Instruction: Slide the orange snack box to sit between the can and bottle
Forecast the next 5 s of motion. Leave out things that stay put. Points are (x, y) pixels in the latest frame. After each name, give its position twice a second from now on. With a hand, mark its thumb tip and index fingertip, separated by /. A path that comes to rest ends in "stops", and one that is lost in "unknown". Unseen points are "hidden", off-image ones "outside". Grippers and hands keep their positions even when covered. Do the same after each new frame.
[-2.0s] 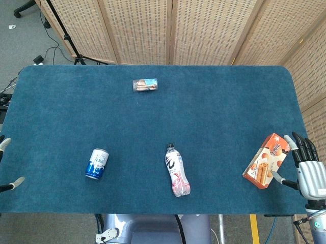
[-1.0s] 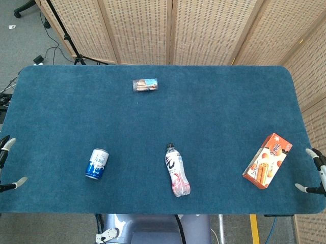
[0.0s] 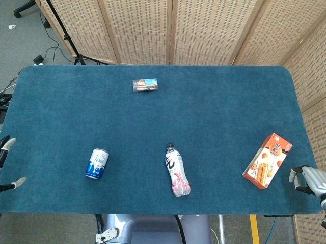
orange snack box: (267, 161) (266, 160) (260, 151) (252, 137) (250, 127) (250, 125) (250, 125) (250, 125) (249, 126) (244, 126) (244, 126)
right robot hand: (296, 177)/(290, 181) (282, 175)/(278, 182) (267, 168)/(263, 174) (253, 156)/(249, 161) (248, 144)/(245, 150) (252, 137)/(247, 137) (269, 126)/(262, 108) (274, 126)/(265, 112) (263, 125)/(255, 113) (256, 124)/(247, 111) (292, 121)/(286, 107)

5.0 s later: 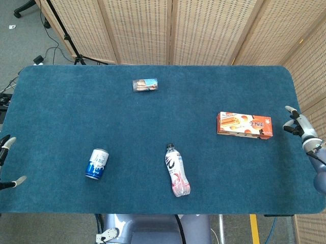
orange snack box: (244, 126) (244, 126) (222, 132) (213, 137) (212, 137) (212, 137) (212, 137) (199, 129) (190, 123) stops
right robot hand: (292, 121)/(286, 107) (279, 127)/(271, 115) (253, 128)/(243, 116) (239, 124)/(237, 106) (251, 142)/(249, 110) (240, 153)/(234, 119) (227, 145)/(222, 113) (212, 134)/(212, 102) (206, 126)/(201, 97) (223, 119)/(220, 100) (232, 120)/(224, 109)

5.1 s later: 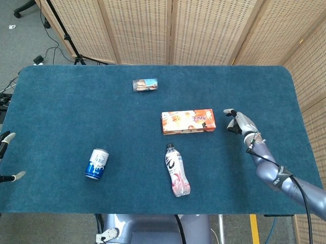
orange snack box: (188, 121) (178, 123) (153, 122) (140, 119) (136, 118) stops
left robot hand: (25, 172)/(15, 134) (25, 172)/(15, 134) (24, 172)/(14, 133) (24, 172)/(14, 133) (25, 172)/(14, 134) (25, 171)/(14, 133) (25, 169)/(15, 132) (25, 170)/(15, 132) (22, 165)/(12, 125) (39, 151)/(40, 109) (70, 123)/(80, 93)
right robot hand: (233, 120)/(224, 111) (211, 125)/(201, 118) (186, 128)/(176, 120) (170, 131)/(161, 123) (165, 131)/(154, 124) (166, 125)/(155, 118) (167, 123)/(156, 116) (160, 129)/(148, 124) (181, 115)/(172, 94) (244, 141)/(250, 102) (270, 154)/(285, 115)

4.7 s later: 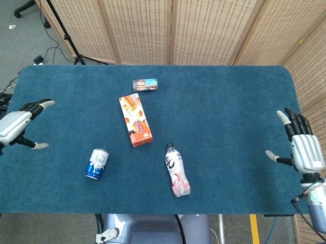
orange snack box: (135, 120) (135, 120) (135, 120) (135, 120) (135, 120) (136, 121) (138, 126) (138, 137) (137, 149) (134, 159) (131, 168)
left robot hand: (48, 145)/(54, 102) (85, 108)/(98, 87) (112, 92)/(125, 82) (122, 93)/(132, 83) (128, 97)/(137, 88) (132, 102)/(142, 92) (137, 109)/(149, 99) (139, 118)/(152, 110) (137, 130)/(151, 122) (134, 140)/(149, 133) (132, 150)/(149, 142)
right robot hand: (266, 151)/(278, 112) (273, 156)/(290, 117) (277, 156)/(296, 118) (279, 155)/(298, 117) (281, 154)/(302, 116) (282, 154)/(304, 115) (282, 154)/(305, 115) (282, 154)/(305, 116) (281, 155)/(304, 116) (281, 155)/(303, 116) (280, 155)/(301, 116)

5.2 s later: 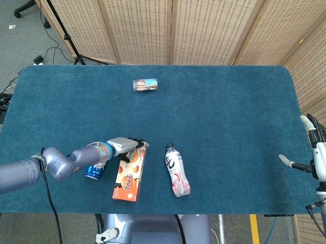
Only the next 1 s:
left robot hand: (131, 153)/(149, 145) (128, 142)/(142, 112) (81, 139)/(79, 101)

